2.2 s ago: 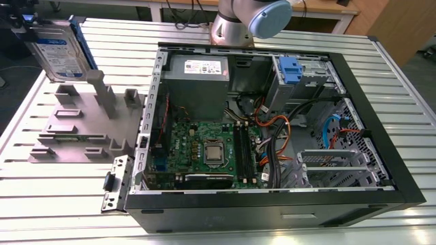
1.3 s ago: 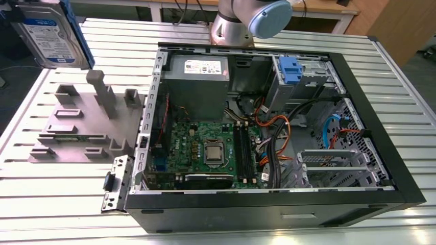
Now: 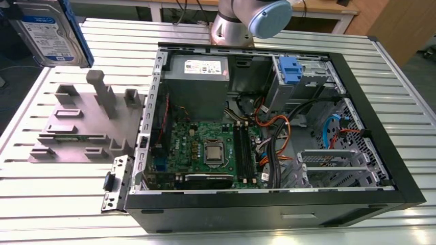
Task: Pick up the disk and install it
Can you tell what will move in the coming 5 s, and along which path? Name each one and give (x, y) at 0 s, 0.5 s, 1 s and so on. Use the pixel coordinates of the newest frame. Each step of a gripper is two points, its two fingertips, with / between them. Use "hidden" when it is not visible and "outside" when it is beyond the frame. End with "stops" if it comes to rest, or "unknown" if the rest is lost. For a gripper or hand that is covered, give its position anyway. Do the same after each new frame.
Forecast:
hard disk in blue caddy: (51, 34) (50, 33) (50, 33) (50, 32) (50, 31) (49, 30) (49, 29) (48, 28) stops
gripper: (26, 10)/(18, 18) (25, 9)/(18, 17) (24, 8)/(17, 16) (24, 7)/(17, 15) (23, 6)/(16, 14) (23, 5)/(15, 13) (22, 4)/(15, 12) (22, 4)/(14, 11) (21, 3)/(14, 10) stops

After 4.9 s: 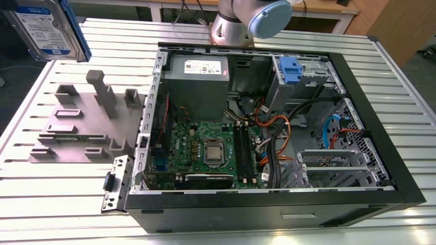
hard disk in blue caddy: (47, 26) (46, 25) (46, 24) (46, 23) (45, 23) (45, 22) (45, 21) (44, 20) stops
gripper: (20, 1)/(12, 9) outside/(12, 8) outside/(11, 7) outside/(10, 6) outside/(10, 5) outside/(9, 4) outside/(8, 3) outside/(8, 1) outside/(7, 0) stops

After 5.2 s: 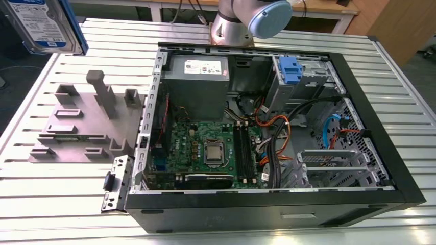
hard disk in blue caddy: (43, 18) (43, 17) (42, 16) (42, 15) (42, 14) (41, 14) (41, 13) (40, 12) stops

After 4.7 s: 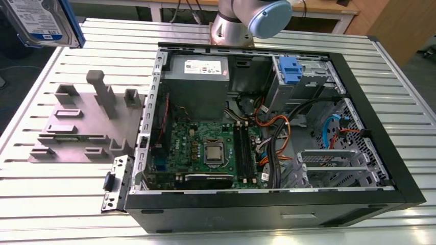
hard disk in blue caddy: (39, 10) (38, 9) (38, 8) (38, 7) (37, 6) (37, 6) (36, 5) (36, 4) stops

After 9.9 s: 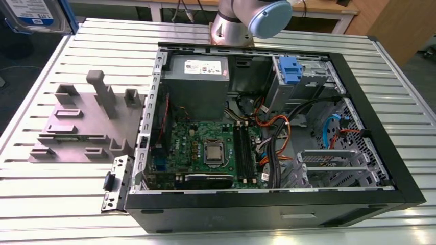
hard disk in blue caddy: (30, 0) (30, 0) (31, 0) (33, 0) (33, 0) (33, 0) (33, 0) (33, 0) (37, 0) stops

